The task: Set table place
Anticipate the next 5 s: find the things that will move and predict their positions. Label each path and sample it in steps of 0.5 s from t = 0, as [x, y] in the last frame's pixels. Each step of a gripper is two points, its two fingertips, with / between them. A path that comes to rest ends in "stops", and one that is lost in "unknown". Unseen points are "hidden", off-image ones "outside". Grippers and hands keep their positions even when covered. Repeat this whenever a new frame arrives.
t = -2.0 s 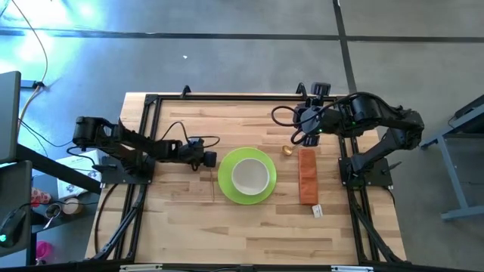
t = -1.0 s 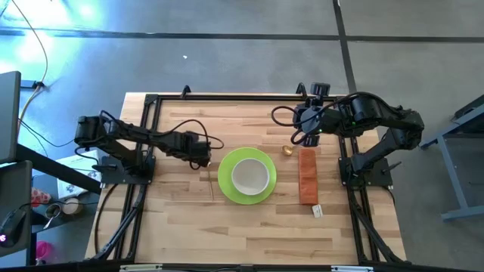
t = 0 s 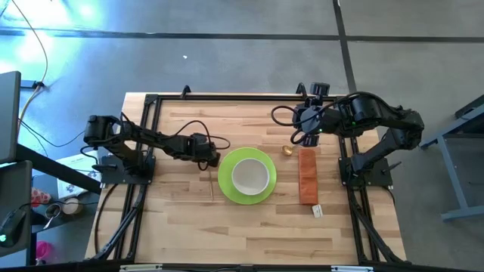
gold spoon: [300, 144] [300, 144] [300, 144] [300, 144] [300, 144] [300, 144] [300, 144] [295, 126] [276, 146] [263, 167] [262, 172]
robot's left gripper: [205, 155]/[205, 155] [206, 154]/[206, 154] [203, 152]/[203, 152] [200, 146]/[200, 147] [198, 148]/[199, 148] [199, 149]/[199, 149] [199, 149]/[199, 149] [199, 149]/[199, 149] [198, 150]/[199, 150] stops
robot's right gripper: [295, 113]/[297, 106] [296, 112]/[297, 106] [299, 116]/[301, 109] [302, 135]/[303, 129] [301, 146]/[300, 141] [303, 141]/[302, 136] [303, 145]/[302, 141] [303, 135]/[303, 135] [283, 145]/[283, 145] [272, 176]/[272, 176] [272, 176]/[272, 176]

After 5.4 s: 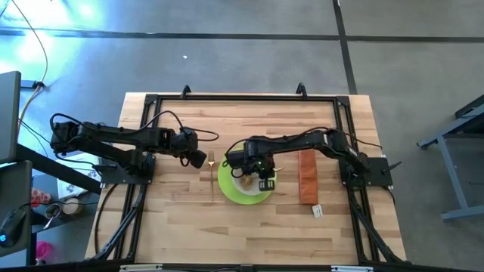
robot's left gripper: [197, 152]/[197, 152] [197, 152]/[197, 152] [196, 152]/[196, 153] [196, 153]/[197, 153] [195, 153]/[196, 153] [195, 153]/[196, 153] [195, 152]/[196, 153] [195, 152]/[196, 153] [202, 145]/[202, 145] [196, 137]/[196, 137] [194, 138]/[194, 138]
robot's right gripper: [270, 175]/[270, 173] [255, 160]/[255, 158] [273, 160]/[273, 160] [261, 164]/[261, 164] [256, 159]/[256, 159] [247, 170]/[247, 170] [244, 164]/[244, 164] [244, 162]/[244, 162] [266, 142]/[266, 142] [297, 138]/[297, 138] [305, 139]/[305, 139]

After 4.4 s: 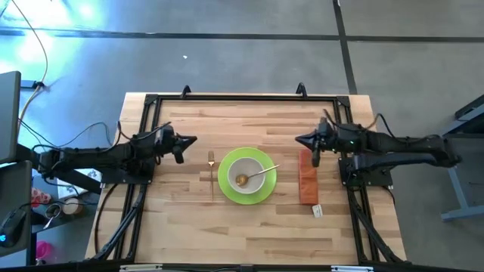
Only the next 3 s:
robot's right gripper: [294, 138]/[294, 138] [304, 139]/[304, 139] [307, 135]/[307, 135] stops

